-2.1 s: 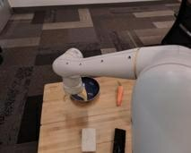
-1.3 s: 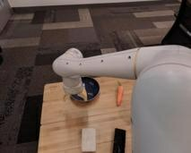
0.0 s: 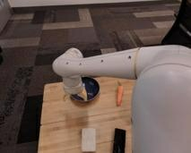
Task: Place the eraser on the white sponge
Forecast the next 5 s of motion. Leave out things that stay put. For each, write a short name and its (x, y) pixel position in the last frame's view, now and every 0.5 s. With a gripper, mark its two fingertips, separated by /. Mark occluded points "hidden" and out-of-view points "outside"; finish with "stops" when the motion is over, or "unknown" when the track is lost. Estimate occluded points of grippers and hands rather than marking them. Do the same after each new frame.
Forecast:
robot's right gripper: (67, 100)/(86, 98) (67, 100)/(86, 98) (67, 100)/(86, 98) (67, 100)/(86, 98) (67, 100)/(86, 98) (67, 100)/(86, 98) (67, 100)/(86, 98) (72, 103)/(91, 103) (88, 106)/(107, 109) (88, 107)/(108, 109) (93, 117)/(113, 120)

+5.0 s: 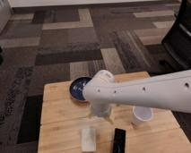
black eraser: (119, 142) (119, 142) (119, 142) (119, 142) (119, 142) (119, 142) (118, 142) (114, 142) (104, 140) (95, 140) (90, 140)
robot's right gripper: (93, 117)/(113, 120) (106, 124)/(126, 129) (106, 124)/(127, 129) (105, 131)/(125, 134) (108, 132)/(128, 135) (109, 135)/(129, 138) (114, 136)/(123, 138) (113, 135)/(115, 135) (103, 131)/(104, 131) (94, 131)/(95, 131) (89, 133)/(90, 133)

